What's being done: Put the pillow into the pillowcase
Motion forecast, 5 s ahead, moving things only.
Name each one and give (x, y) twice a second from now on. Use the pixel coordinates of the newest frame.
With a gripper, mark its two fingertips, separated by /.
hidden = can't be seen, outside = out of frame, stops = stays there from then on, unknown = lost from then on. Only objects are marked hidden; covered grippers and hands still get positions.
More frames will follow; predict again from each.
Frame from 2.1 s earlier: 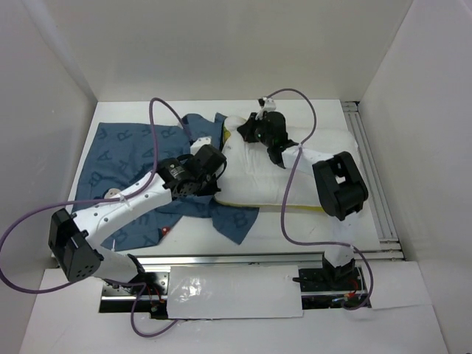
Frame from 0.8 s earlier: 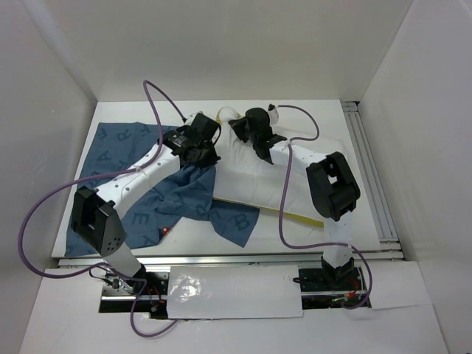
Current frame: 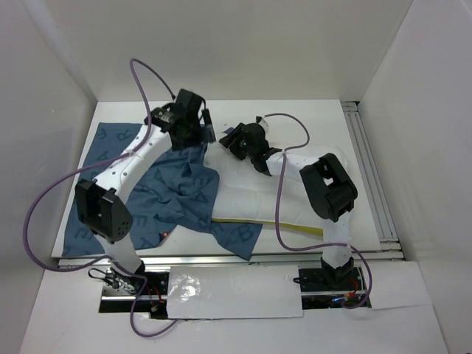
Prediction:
white pillow with yellow edge: (277, 185) (277, 185) (277, 185) (278, 186) (278, 191) (274, 193) (269, 191) stops
robot's left gripper: (186, 148)/(210, 142) (191, 143)/(213, 140) (198, 149)/(198, 149) (200, 141)/(200, 141) (206, 126)/(206, 126) (209, 125)/(209, 125) (220, 127)/(220, 127) (209, 125)/(231, 125) (181, 180)/(205, 177) (183, 236)/(206, 232) (203, 239)/(208, 238)
robot's right gripper: (221, 141)/(229, 148) (217, 142)/(231, 145) (215, 147)/(228, 146) (220, 152)/(220, 152) (216, 159)/(216, 159) (214, 162)/(214, 162) (203, 155)/(203, 155) (216, 145)/(230, 144) (228, 177)/(247, 168) (220, 227)/(235, 205) (225, 219)/(235, 205)

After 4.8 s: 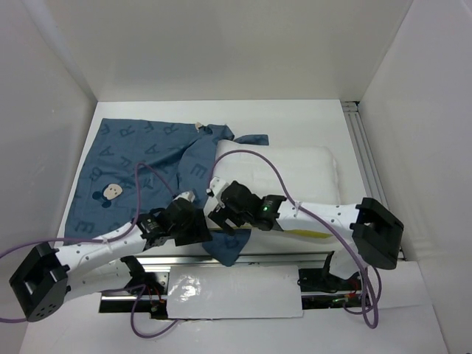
white pillow with yellow edge: (271, 188) (270, 189) (265, 187) (264, 190) (264, 191) (264, 191) (264, 191) (263, 194) (254, 201) (255, 202) (252, 196)
robot's left gripper: (195, 241)/(211, 237) (216, 239)/(216, 239) (218, 253)/(218, 253) (229, 247)/(240, 249) (207, 198)/(233, 196) (200, 143)/(223, 143) (197, 150)/(204, 151) (209, 142)/(209, 142) (209, 140)/(226, 143) (216, 145)/(216, 145) (227, 136)/(227, 136)
robot's right gripper: (224, 223)/(239, 202) (224, 205)/(224, 205) (217, 189)/(217, 189) (203, 212)/(216, 202) (233, 180)/(255, 174) (239, 153)/(257, 142) (242, 163)/(253, 152) (245, 159)/(245, 159) (238, 156)/(238, 156) (239, 157)/(239, 157) (235, 148)/(235, 148)

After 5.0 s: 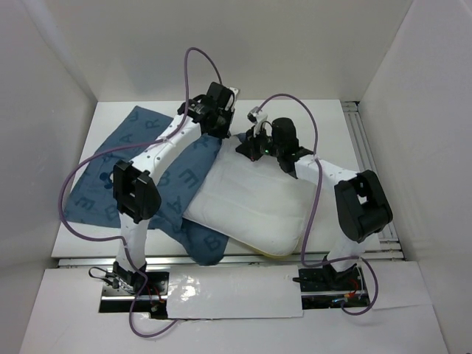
white pillow with yellow edge: (252, 196) (246, 198) (244, 200) (246, 201) (246, 201) (248, 200) (247, 194) (241, 185) (245, 188) (250, 187) (253, 187)
blue letter-print pillowcase: (150, 181) (160, 172) (164, 168) (167, 164) (167, 164) (167, 163) (161, 164) (149, 171) (150, 171) (153, 175) (154, 178)
robot's left gripper: (226, 136)/(226, 136) (237, 146)/(237, 146) (232, 144)/(246, 148) (189, 165)/(214, 163) (168, 247)/(188, 237) (191, 233)/(191, 233) (223, 232)/(223, 232) (227, 229)/(227, 229) (242, 237)/(254, 241) (244, 207)/(266, 217) (218, 144)/(236, 148)
robot's right gripper: (236, 149)/(236, 149) (232, 152)/(232, 152) (243, 152)/(251, 150) (243, 160)/(264, 150) (223, 223)/(238, 201) (232, 215)/(232, 213) (226, 199)/(226, 199) (222, 195)/(222, 195) (239, 203)/(259, 194) (273, 162)/(297, 163) (272, 141)/(292, 137)

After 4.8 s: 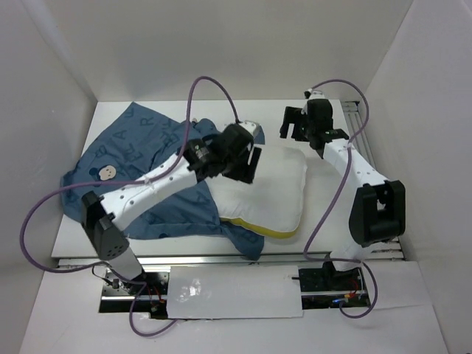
white pillow with yellow edge: (253, 187) (253, 187) (253, 187) (251, 189) (240, 187) (231, 189) (231, 198) (232, 201) stops
blue letter-print pillowcase: (154, 178) (154, 178) (154, 178) (154, 178) (160, 171) (162, 167) (166, 163) stops
robot's left gripper: (234, 170)/(253, 176) (211, 132)/(228, 136) (218, 136)/(227, 140) (225, 136)/(225, 136) (247, 115)/(247, 115) (250, 131)/(250, 131) (259, 148)/(265, 150) (237, 163)/(260, 169) (160, 240)/(185, 231) (173, 244)/(196, 234) (181, 240)/(202, 232)
robot's right gripper: (280, 131)/(302, 133) (267, 145)/(282, 134) (263, 152)/(273, 141) (258, 155)/(258, 155) (242, 140)/(242, 140) (235, 141)/(236, 140) (247, 159)/(269, 154) (251, 186)/(274, 178) (224, 228)/(242, 208) (220, 240)/(236, 218) (224, 234)/(241, 216)

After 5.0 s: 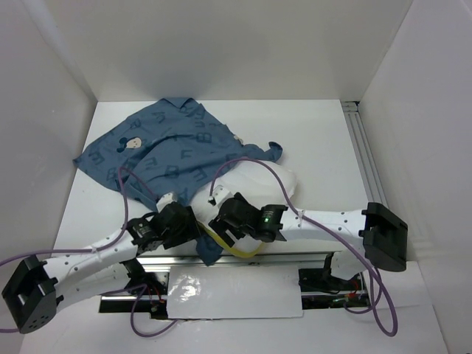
white pillow with yellow edge: (235, 201) (235, 201) (235, 201) (228, 184) (217, 181) (212, 182) (212, 183) (210, 183) (204, 183) (196, 175) (197, 171)
blue letter-print pillowcase: (169, 161) (169, 161) (169, 161) (162, 160) (152, 170) (147, 177) (150, 180) (151, 182) (151, 182) (169, 172) (184, 167)
robot's left gripper: (181, 240)/(202, 232) (177, 243)/(200, 235) (197, 229)/(197, 229) (205, 238)/(205, 238) (233, 238)/(233, 238) (228, 245)/(237, 250) (209, 183)/(234, 185) (205, 154)/(221, 158) (219, 151)/(219, 151) (240, 145)/(240, 145) (234, 155)/(249, 159)
robot's right gripper: (224, 234)/(241, 216) (224, 234)/(240, 216) (224, 234)/(238, 218) (223, 200)/(223, 200) (215, 178)/(215, 178) (226, 189)/(249, 187) (276, 169)/(300, 173) (267, 159)/(287, 161) (237, 179)/(238, 179) (220, 167)/(220, 167) (227, 174)/(236, 171)

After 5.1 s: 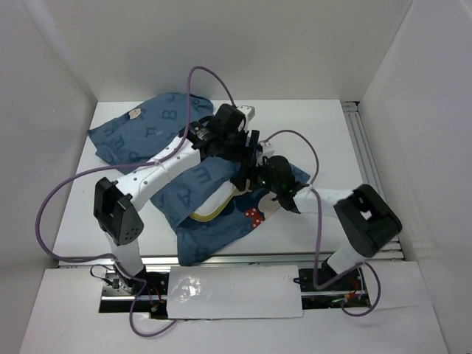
white pillow with yellow edge: (198, 170) (200, 170) (200, 170) (200, 167) (196, 164) (197, 162) (199, 163) (200, 164) (202, 158) (209, 145) (209, 147)
blue letter-print pillowcase: (187, 166) (189, 166) (189, 166) (187, 163) (183, 160) (183, 160) (185, 165) (186, 167) (187, 163) (199, 153) (199, 155)
robot's left gripper: (234, 156)/(254, 161) (209, 193)/(231, 190) (166, 230)/(189, 220) (174, 254)/(180, 251) (203, 246)/(203, 246) (205, 248)/(207, 247) (202, 215)/(229, 218) (204, 180)/(226, 189) (217, 175)/(217, 175) (225, 148)/(225, 148) (226, 151)/(226, 151)
robot's right gripper: (230, 179)/(245, 175) (230, 213)/(246, 202) (200, 207)/(213, 200) (203, 200)/(203, 200) (193, 191)/(193, 191) (200, 200)/(207, 197) (240, 177)/(262, 175) (263, 194)/(285, 195) (265, 198)/(285, 198) (252, 177)/(265, 180) (237, 160)/(249, 164)

